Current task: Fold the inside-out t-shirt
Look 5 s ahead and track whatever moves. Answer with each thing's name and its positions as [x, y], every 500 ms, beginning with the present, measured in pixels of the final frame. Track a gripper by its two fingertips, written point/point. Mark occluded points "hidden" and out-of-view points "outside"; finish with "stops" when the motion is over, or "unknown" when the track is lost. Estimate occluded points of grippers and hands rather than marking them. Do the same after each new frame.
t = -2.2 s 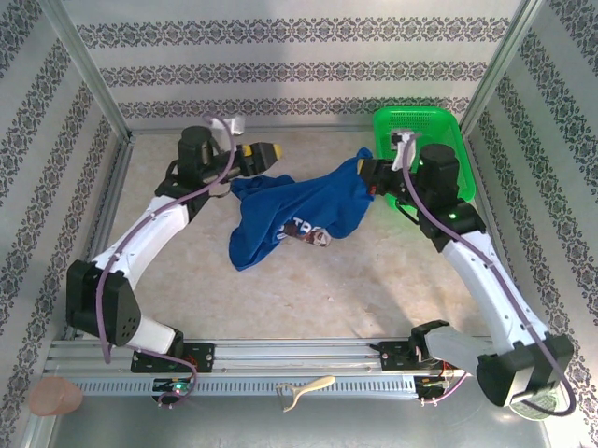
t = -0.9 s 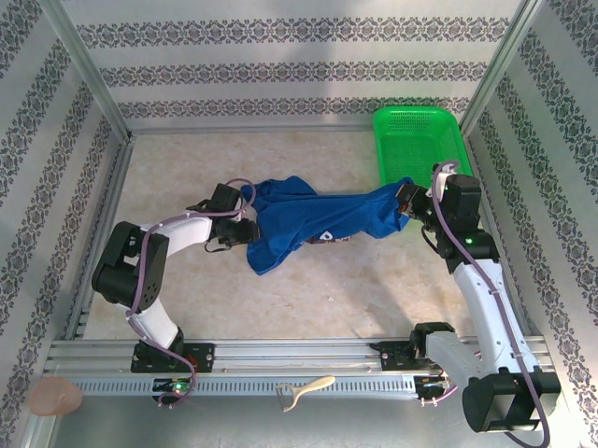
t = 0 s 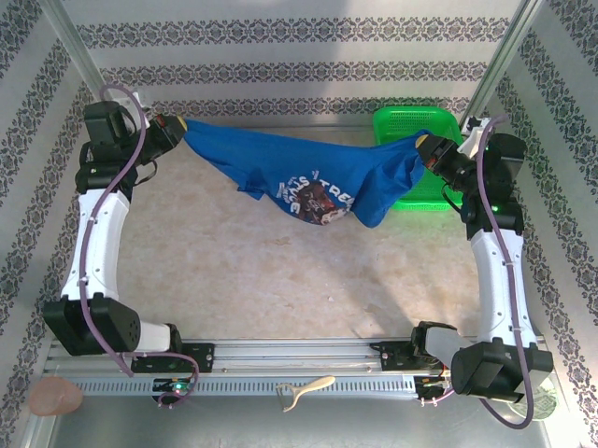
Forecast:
blue t-shirt: [316, 171] [293, 149] [286, 179] [300, 186] [312, 192] [310, 194] [308, 196] [306, 204] [303, 220] [300, 220] [297, 216]
robot's left gripper: [183, 123]/[183, 123] [146, 75]/[146, 75] [145, 74]/[145, 74] [164, 108]/[168, 101] [231, 182]/[249, 179] [314, 222]/[330, 239] [327, 230]/[327, 230] [315, 174]/[315, 174] [323, 191]/[323, 191] [319, 183]/[319, 183] [308, 174]/[308, 174]
robot's right gripper: [420, 140]/[420, 140] [439, 106]/[439, 106] [421, 118]/[421, 118] [382, 125]/[382, 125] [337, 105]/[338, 105] [341, 103]/[357, 111] [379, 173]/[393, 182] [350, 215]/[363, 221] [328, 220]/[345, 217] [319, 205]/[332, 203] [318, 198]/[330, 196]

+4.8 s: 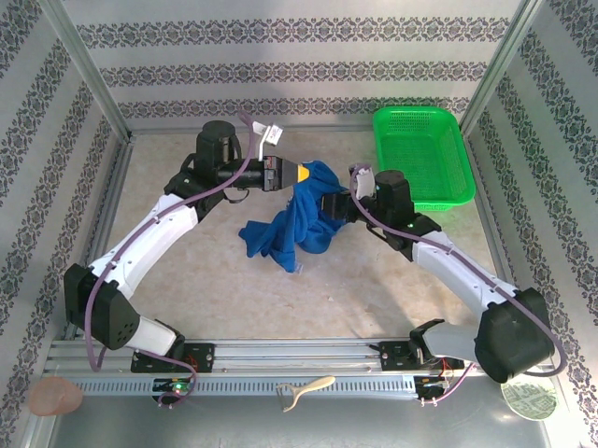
blue t-shirt: [300, 218] [293, 213] [303, 221] [313, 229] [314, 225] [315, 222] [316, 218] [316, 218] [315, 220] stops
robot's left gripper: [308, 173]/[308, 173] [287, 156]/[287, 156] [256, 167]/[267, 160] [288, 198]/[305, 202] [307, 204]/[326, 210] [322, 183]/[322, 183] [304, 163]/[304, 163] [305, 162]/[305, 162] [301, 164]/[301, 164] [272, 147]/[279, 143] [289, 177]/[303, 178]
robot's right gripper: [323, 199]/[338, 196] [313, 198]/[313, 198] [329, 184]/[330, 184] [327, 185]/[327, 185] [327, 185]/[327, 185] [363, 179]/[363, 179] [346, 193]/[360, 197] [321, 185]/[339, 181] [326, 175]/[326, 175] [323, 170]/[323, 170] [322, 171]/[322, 171]

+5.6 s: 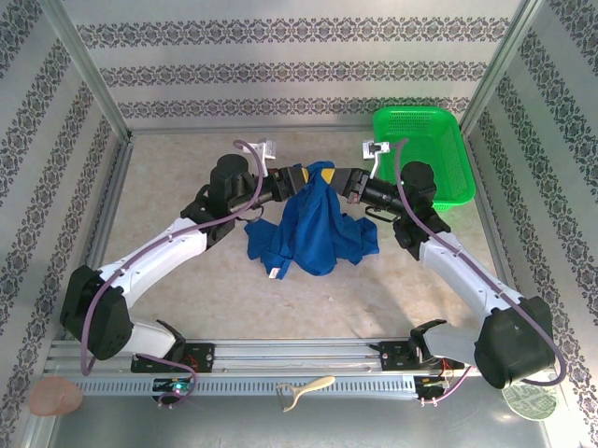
robot's left gripper: [299, 174]/[307, 173] [303, 146]/[303, 146] [301, 143]/[301, 143] [310, 150]/[312, 149] [286, 171]/[303, 170] [302, 197]/[321, 200] [315, 166]/[315, 166] [315, 141]/[317, 141] [298, 157]/[309, 156] [307, 194]/[323, 196] [331, 180]/[344, 186]
robot's right gripper: [323, 172]/[323, 172] [338, 170]/[346, 174] [322, 185]/[337, 182] [300, 173]/[305, 173] [352, 166]/[352, 166] [349, 170]/[350, 170] [355, 172]/[355, 172] [362, 169]/[362, 169] [366, 165]/[366, 165] stops

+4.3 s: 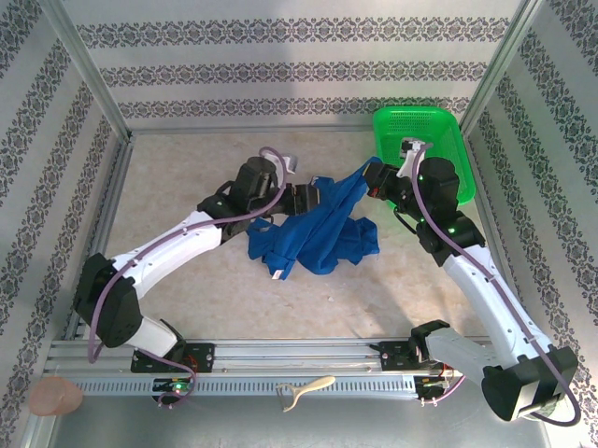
robot's left gripper: [302, 194]/[317, 195] [317, 185]/[333, 189] [347, 189]/[356, 196] [342, 189]/[353, 194] [353, 188]/[353, 188] [337, 162]/[337, 162] [317, 159]/[317, 159] [313, 158]/[313, 158] [310, 153]/[311, 152] [288, 176]/[298, 167] [323, 188]/[329, 187]
robot's right gripper: [367, 165]/[367, 165] [363, 164]/[364, 164] [367, 162]/[367, 162] [367, 162]/[367, 162] [365, 162]/[365, 162] [362, 170]/[375, 174] [325, 201]/[341, 192] [305, 185]/[319, 174] [318, 191]/[318, 191] [328, 188]/[328, 188] [328, 180]/[328, 180]

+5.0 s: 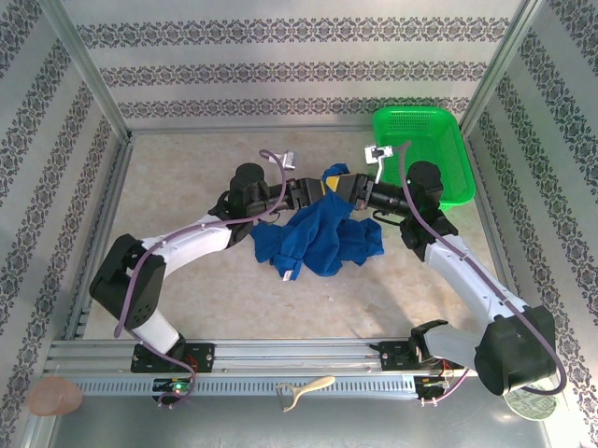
blue t-shirt: [320, 229] [324, 227] [324, 227] [323, 227] [322, 227] [320, 227] [320, 229] [322, 230] [324, 231] [331, 226] [340, 220]
robot's left gripper: [323, 188]/[329, 187] [327, 189]/[327, 189] [315, 183]/[327, 189] [333, 196]/[345, 205] [328, 202]/[328, 203] [325, 207]/[325, 207] [325, 212]/[325, 212] [325, 208]/[325, 208] [325, 210]/[325, 210] [312, 201]/[322, 212] [280, 198]/[298, 198]
robot's right gripper: [328, 180]/[328, 180] [345, 173]/[346, 174] [347, 172]/[347, 172] [343, 173]/[343, 174] [376, 159]/[378, 162] [342, 181]/[354, 177] [315, 183]/[322, 179] [345, 178]/[345, 178] [358, 184]/[358, 184] [354, 157]/[354, 157] [369, 146]/[369, 146]

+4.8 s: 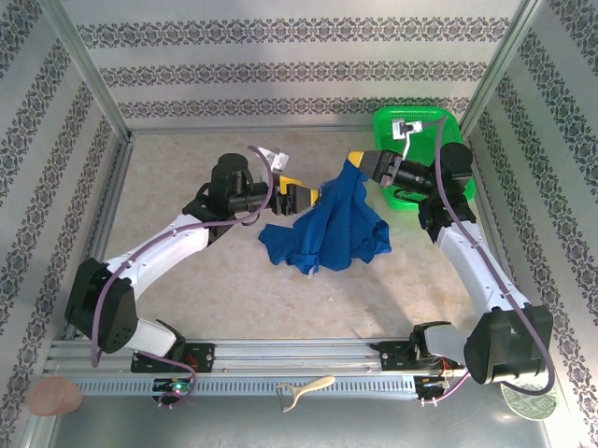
blue t-shirt: [335, 222] [347, 217] [353, 216] [348, 208] [334, 188] [349, 200] [357, 208] [357, 208] [370, 201] [358, 179] [338, 154]
robot's left gripper: [303, 186]/[317, 194] [279, 253]/[299, 247] [297, 255]/[316, 242] [312, 243]/[312, 243] [231, 157]/[231, 157] [223, 156]/[239, 149] [265, 214]/[286, 211] [298, 213]/[321, 210] [309, 214]/[309, 214] [216, 130]/[216, 130] [196, 104]/[197, 103]
robot's right gripper: [351, 155]/[351, 155] [375, 143]/[375, 144] [371, 146]/[371, 146] [399, 123]/[399, 124] [436, 112]/[436, 113] [417, 125]/[417, 125] [415, 133]/[415, 133] [415, 134]/[415, 134] [439, 126]/[439, 126] [454, 64]/[454, 64] [427, 27]/[427, 27]

